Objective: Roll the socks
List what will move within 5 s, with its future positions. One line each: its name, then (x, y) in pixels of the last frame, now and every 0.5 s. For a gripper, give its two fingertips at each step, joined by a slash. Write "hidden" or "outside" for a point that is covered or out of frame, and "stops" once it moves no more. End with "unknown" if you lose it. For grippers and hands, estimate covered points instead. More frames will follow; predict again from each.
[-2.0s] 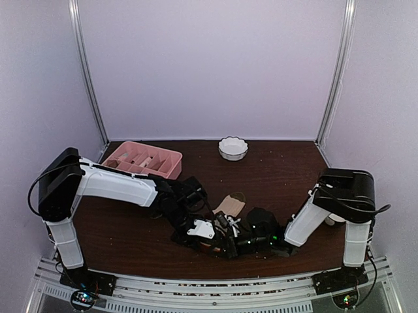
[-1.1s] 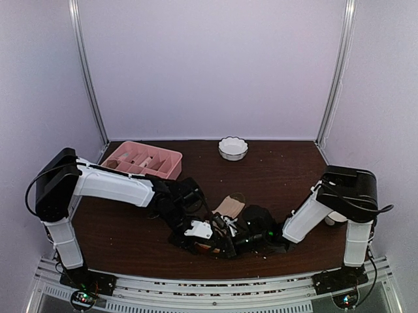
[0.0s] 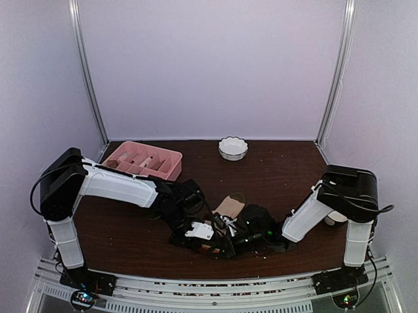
left gripper: (195, 252)/(201, 248) (199, 246)/(202, 245) (199, 245)/(202, 244) (198, 244)/(202, 243) (197, 244)/(201, 243) (190, 246)/(195, 242) (188, 245)/(194, 243) (189, 251)/(194, 247) (195, 245)/(199, 243) (203, 240)/(207, 239) (195, 245)/(199, 243)
right gripper: (209, 252)/(210, 247) (217, 252)/(217, 246) (251, 251)/(243, 237) (237, 270)/(223, 257) (217, 254)/(213, 246) (213, 247)/(211, 242) (208, 246)/(208, 243) (204, 244)/(205, 240) (206, 243)/(207, 239) (210, 243)/(210, 238) (242, 245)/(234, 234)

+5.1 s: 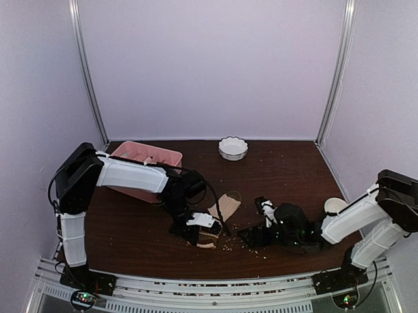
beige striped socks: (217, 220) (216, 223) (215, 224) (215, 224) (214, 223) (213, 223) (213, 223) (212, 223) (209, 222) (207, 224) (205, 226)
left gripper: (193, 246)/(197, 244) (196, 249)/(200, 248) (197, 248)/(201, 247) (196, 249)/(200, 247) (193, 249)/(198, 248) (191, 248)/(196, 246) (191, 247)/(196, 245) (195, 246)/(200, 245) (195, 246)/(199, 245) (189, 246)/(193, 246) (187, 250)/(191, 250)
right gripper: (247, 246)/(238, 233) (254, 258)/(242, 243) (235, 272)/(222, 261) (218, 263)/(211, 254) (217, 256)/(210, 249) (212, 251)/(208, 245) (207, 247)/(206, 244) (209, 247)/(208, 243) (223, 249)/(218, 242) (251, 259)/(240, 244) (256, 257)/(247, 239)

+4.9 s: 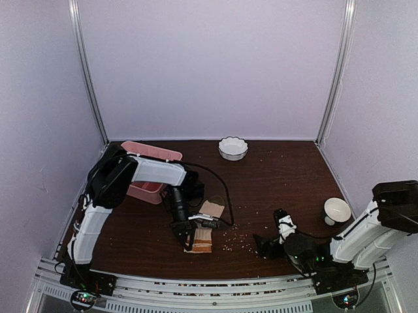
beige striped socks: (205, 226) (205, 226) (205, 226) (205, 225) (207, 220) (209, 217) (209, 217) (211, 215) (213, 216) (211, 220) (209, 223)
left gripper: (187, 250)/(191, 250) (187, 250)/(191, 249) (187, 249)/(191, 249) (186, 248)/(189, 248) (185, 238)/(190, 235) (184, 238)/(189, 235) (187, 239)/(192, 237) (192, 238)/(196, 236) (194, 238)/(199, 236) (194, 240)/(198, 239) (193, 243)/(197, 242)
right gripper: (261, 254)/(253, 235) (234, 267)/(222, 254) (219, 265)/(210, 256) (214, 262)/(206, 252) (207, 248)/(204, 243) (203, 242)/(202, 238) (203, 240)/(202, 237) (207, 240)/(207, 236) (225, 239)/(222, 232) (243, 230)/(238, 214) (261, 221)/(253, 197)

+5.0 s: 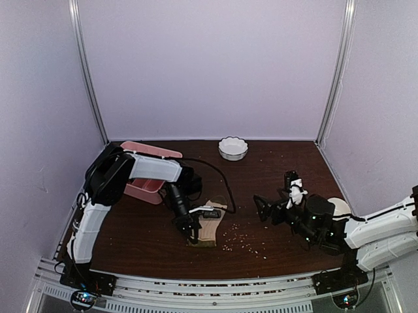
left gripper: (193, 243)/(197, 242) (192, 240)/(196, 239) (190, 239)/(195, 236) (189, 237)/(194, 234) (177, 223)/(182, 221) (179, 228)/(183, 227) (186, 248)/(190, 245) (194, 240)/(199, 238) (199, 238)/(203, 236) stops
right gripper: (262, 220)/(254, 196) (234, 267)/(221, 252) (226, 260)/(216, 248) (218, 253)/(211, 244) (206, 240)/(205, 237) (205, 239)/(205, 235) (205, 237)/(206, 233) (205, 237)/(206, 233) (208, 237)/(208, 234) (225, 240)/(221, 232) (245, 243)/(236, 230)

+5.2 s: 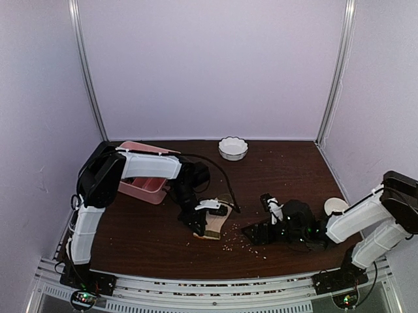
left gripper: (200, 235)/(204, 234) (199, 236)/(203, 234) (198, 235)/(202, 234) (197, 235)/(201, 233) (194, 234)/(199, 232) (189, 232)/(194, 228) (193, 234)/(197, 231) (198, 232)/(203, 229) stops
right gripper: (251, 244)/(241, 229) (249, 253)/(237, 238) (226, 261)/(216, 251) (218, 254)/(211, 245) (217, 247)/(210, 239) (208, 237)/(206, 233) (206, 235)/(205, 231) (208, 234)/(207, 231) (215, 235)/(214, 230) (233, 233)/(228, 221) (254, 239)/(244, 218)

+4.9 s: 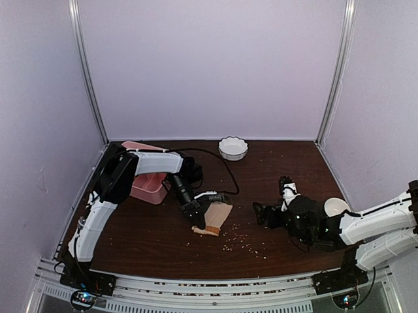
left gripper: (201, 230)/(205, 228) (199, 230)/(203, 228) (198, 230)/(202, 228) (196, 228)/(201, 227) (184, 216)/(189, 213) (174, 205)/(179, 203) (183, 217)/(188, 215) (193, 229)/(198, 227) (197, 229)/(201, 228) stops
right gripper: (259, 224)/(253, 203) (243, 242)/(233, 224) (227, 244)/(219, 231) (212, 246)/(207, 237) (208, 239)/(205, 233) (204, 232)/(203, 229) (205, 232)/(204, 228) (206, 232)/(206, 228) (213, 234)/(210, 229) (232, 245)/(221, 234) (251, 240)/(241, 221)

